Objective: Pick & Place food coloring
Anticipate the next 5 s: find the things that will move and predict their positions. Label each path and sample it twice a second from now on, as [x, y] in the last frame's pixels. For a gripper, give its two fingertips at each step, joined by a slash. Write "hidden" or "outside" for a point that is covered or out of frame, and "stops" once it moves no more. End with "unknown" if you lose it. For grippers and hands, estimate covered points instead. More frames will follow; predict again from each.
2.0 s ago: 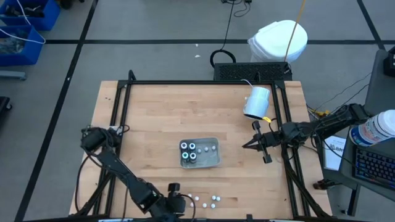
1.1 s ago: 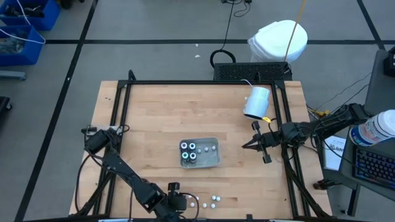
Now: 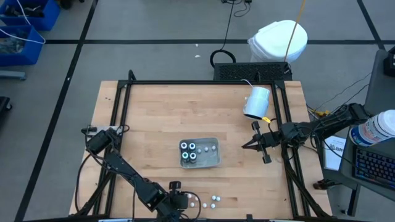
robot's left gripper: [185, 202]/[184, 211] [185, 202]/[184, 211] [184, 206]/[183, 209] [184, 202]/[183, 205] [206, 168]/[206, 171] [217, 149]/[217, 151] [212, 149]/[212, 152] [212, 153]/[212, 156] [213, 154]/[213, 157] [213, 154]/[212, 157] [215, 152]/[214, 158]

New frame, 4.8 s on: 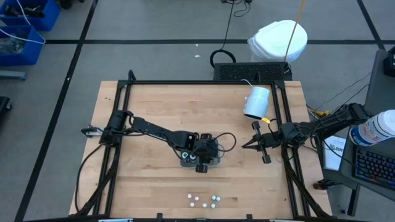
robot's left gripper: [213, 154]/[213, 158] [205, 150]/[203, 157] [174, 167]/[174, 168] [173, 153]/[173, 154] stops
robot's right gripper: [242, 147]/[242, 147] [241, 147]/[241, 147] [240, 148]/[240, 148] [239, 147]/[239, 147] [228, 166]/[228, 166] [218, 194]/[218, 191] [219, 208]/[217, 198] [219, 207]/[218, 199] [218, 204]/[217, 196] stops

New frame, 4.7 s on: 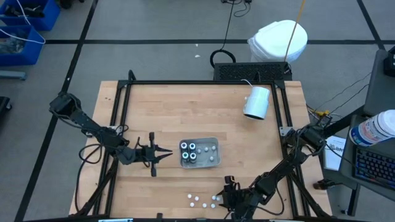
white-capped food coloring bottle: [218, 199] [220, 199] [221, 199] [214, 173] [205, 158] [203, 157] stops
robot's right gripper: [218, 204]/[217, 196] [218, 203]/[217, 196] [220, 203]/[219, 201] [214, 169]/[214, 167] [202, 158]/[202, 156] [202, 157]/[202, 155] [200, 155]/[200, 153] [200, 157]/[201, 155] [201, 157]/[201, 155] [201, 158]/[202, 153] [218, 153]/[217, 149]

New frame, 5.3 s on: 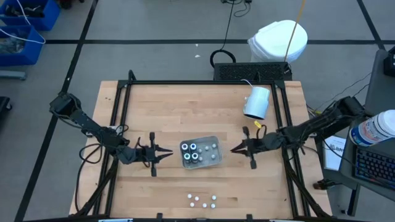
robot's left gripper: [174, 151]/[174, 153] [175, 169]/[175, 169] [195, 194]/[195, 196] [196, 198]/[190, 206] [193, 194]/[188, 200] [192, 194]/[189, 198] [191, 195]/[190, 198] [197, 183]/[195, 187] [205, 149]/[205, 153] [214, 150]/[213, 153] [211, 150]/[210, 153]
robot's right gripper: [230, 151]/[230, 151] [236, 157]/[236, 157] stops

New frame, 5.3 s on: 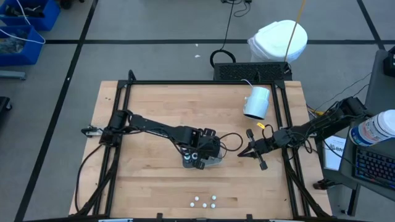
robot's left gripper: [212, 149]/[211, 152] [211, 152]/[210, 155] [211, 150]/[209, 155] [197, 151]/[195, 156] [169, 156]/[169, 156] [171, 153]/[171, 153] stops
robot's right gripper: [237, 156]/[237, 156] [237, 156]/[237, 156] [237, 156]/[237, 156] [237, 156]/[237, 156] [237, 156]/[237, 156] [235, 156]/[235, 156] [221, 192]/[221, 192] [216, 208]/[211, 202] [214, 204]/[210, 199] [217, 202]/[212, 197] [216, 201]/[212, 196]

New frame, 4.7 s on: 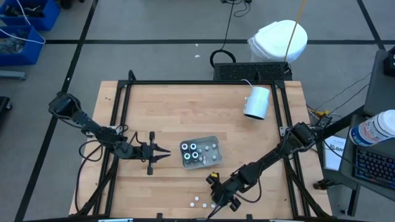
robot's right gripper: [216, 201]/[212, 196] [215, 201]/[212, 197] [216, 199]/[214, 196] [208, 160]/[207, 157] [209, 143]/[208, 141] [211, 143]/[211, 141] [209, 144]/[209, 142] [209, 145]/[209, 143] [209, 145]/[208, 141] [210, 145]/[209, 140] [233, 149]/[233, 148]

